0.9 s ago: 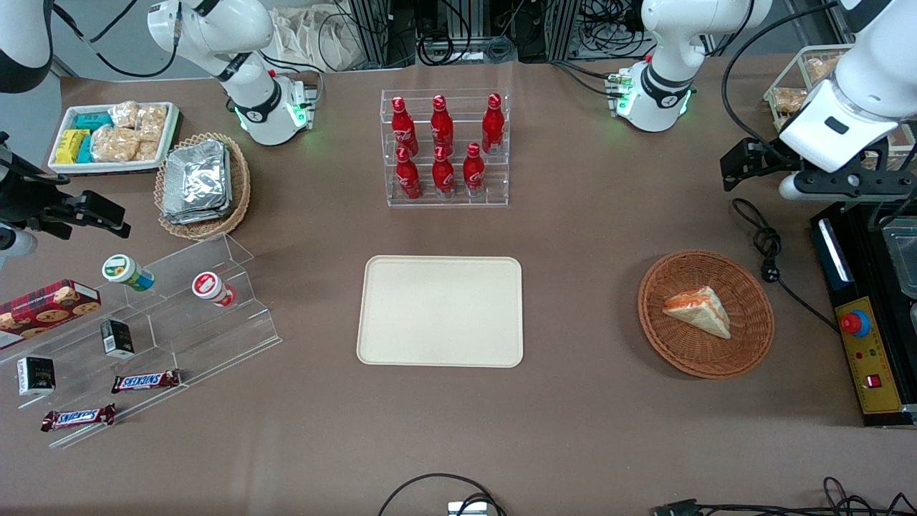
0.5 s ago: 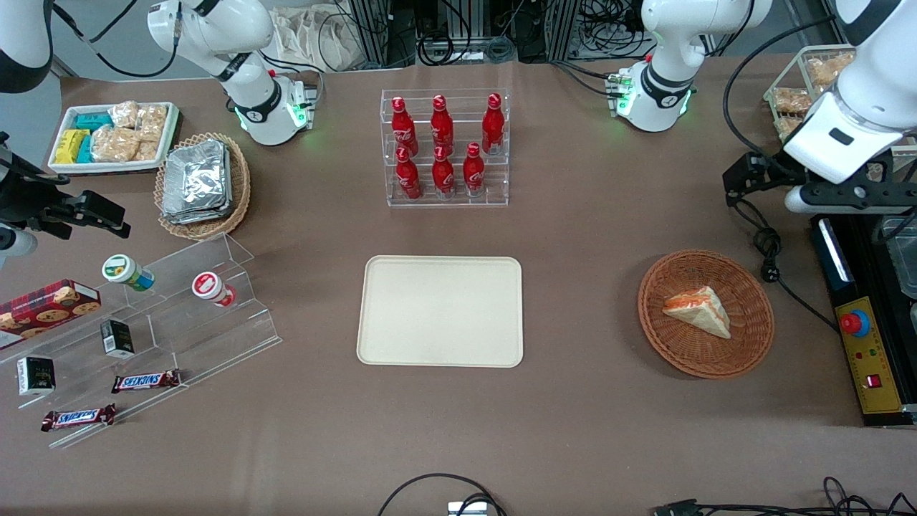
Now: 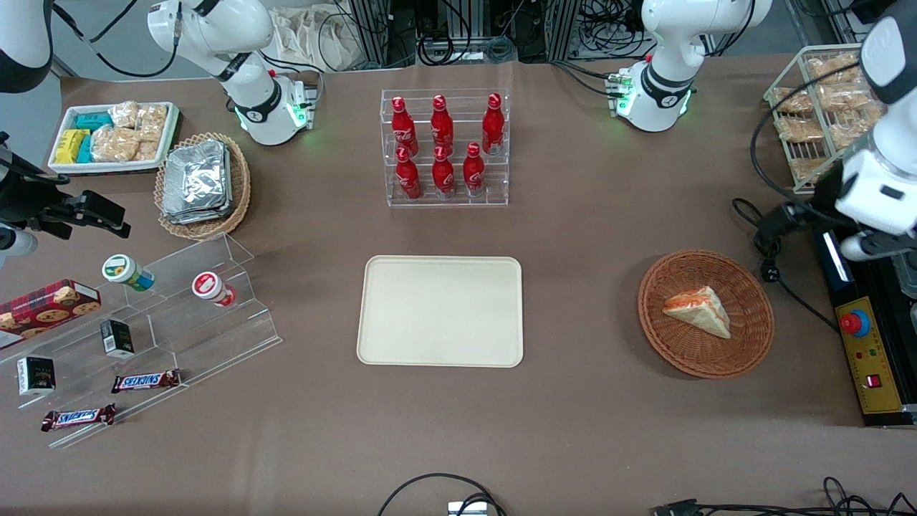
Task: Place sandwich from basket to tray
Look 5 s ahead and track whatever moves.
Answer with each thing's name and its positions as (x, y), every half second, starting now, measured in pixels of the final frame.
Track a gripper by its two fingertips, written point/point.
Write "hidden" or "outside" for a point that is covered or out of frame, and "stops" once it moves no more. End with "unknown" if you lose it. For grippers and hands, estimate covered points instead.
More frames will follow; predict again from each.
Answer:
triangular wrapped sandwich: (698, 311) (698, 311) (698, 311) (698, 311) (697, 315) (711, 307) (724, 294) (620, 279) (531, 315) (505, 331) (504, 336)
gripper: (764, 244)/(816, 231) (757, 310)/(781, 275) (721, 328)/(735, 293) (702, 329)/(713, 294) (695, 321)/(701, 303) (704, 308)/(711, 299) (730, 276)/(740, 275) (629, 248)/(641, 249) (514, 286)/(523, 286) (498, 316)/(506, 316) (500, 318)/(508, 318)

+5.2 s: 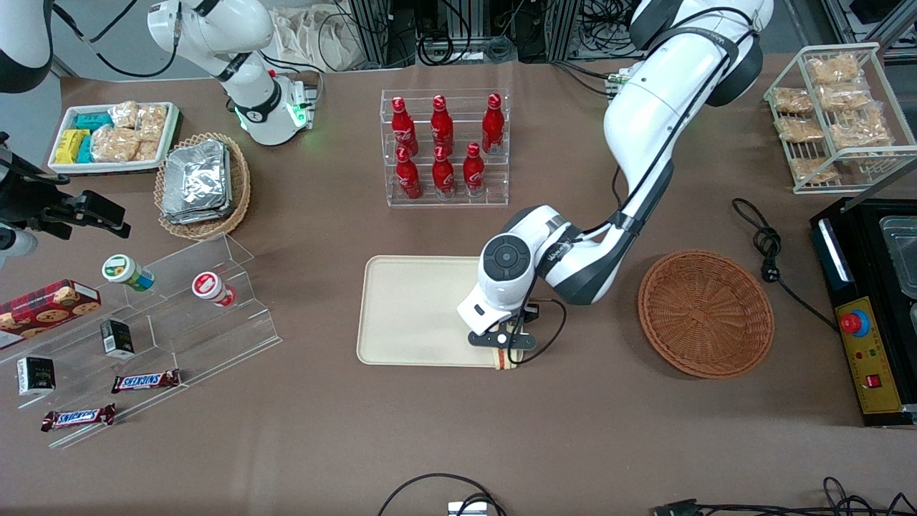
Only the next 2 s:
gripper: (495, 321)/(512, 323) (483, 323)/(524, 326) (546, 331)/(595, 328) (728, 287)/(779, 268) (757, 243)/(807, 227)

